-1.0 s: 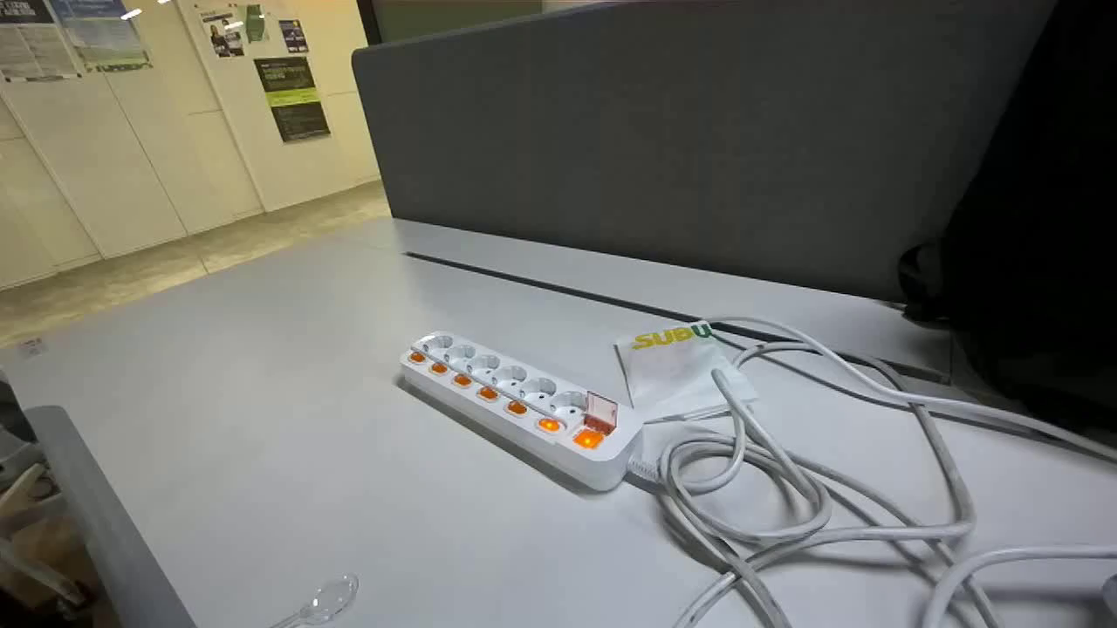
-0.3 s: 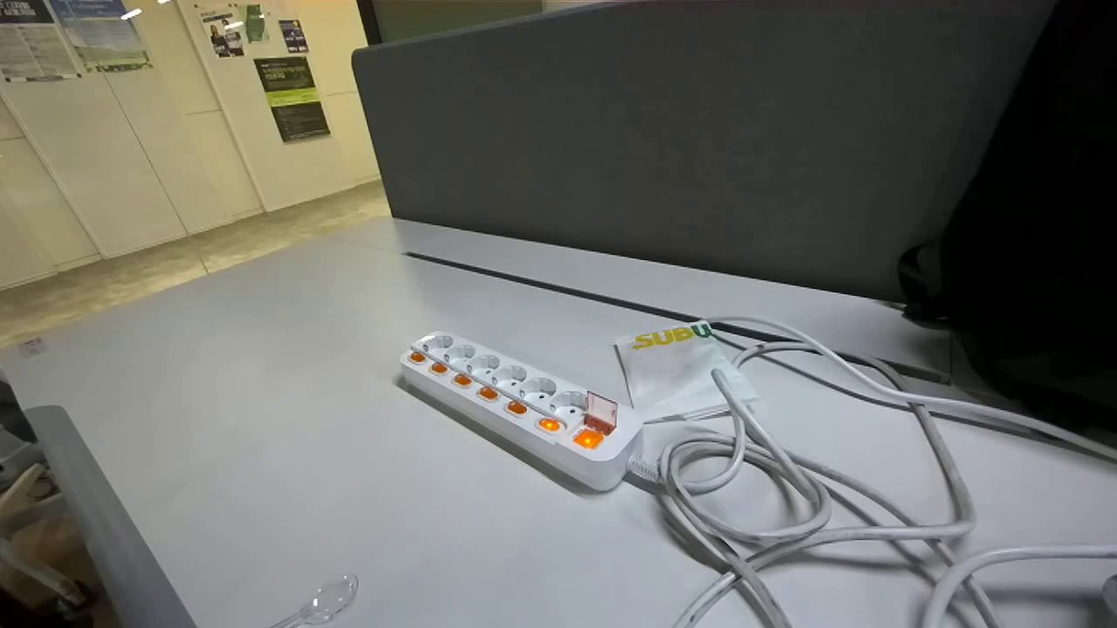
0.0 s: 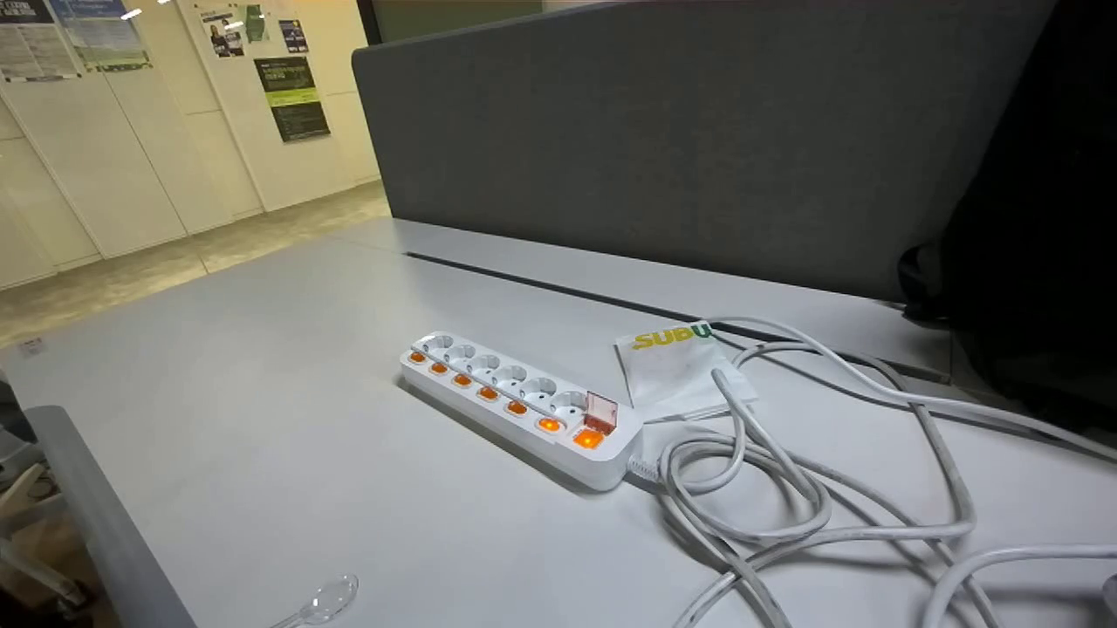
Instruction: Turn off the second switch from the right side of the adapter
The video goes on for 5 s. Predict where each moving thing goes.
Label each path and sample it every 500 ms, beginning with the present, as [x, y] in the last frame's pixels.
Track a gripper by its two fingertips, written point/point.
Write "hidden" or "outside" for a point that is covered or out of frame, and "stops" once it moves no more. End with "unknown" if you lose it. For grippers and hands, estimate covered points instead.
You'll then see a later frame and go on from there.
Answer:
black robot gripper: outside outside [405, 84]/[372, 85] [425, 184]/[410, 184] [454, 269]/[446, 266] [461, 277]/[453, 274] [505, 346]/[498, 341] [541, 381]/[534, 378] [555, 408]/[548, 403] [550, 428]/[543, 423] [548, 434]/[541, 429]

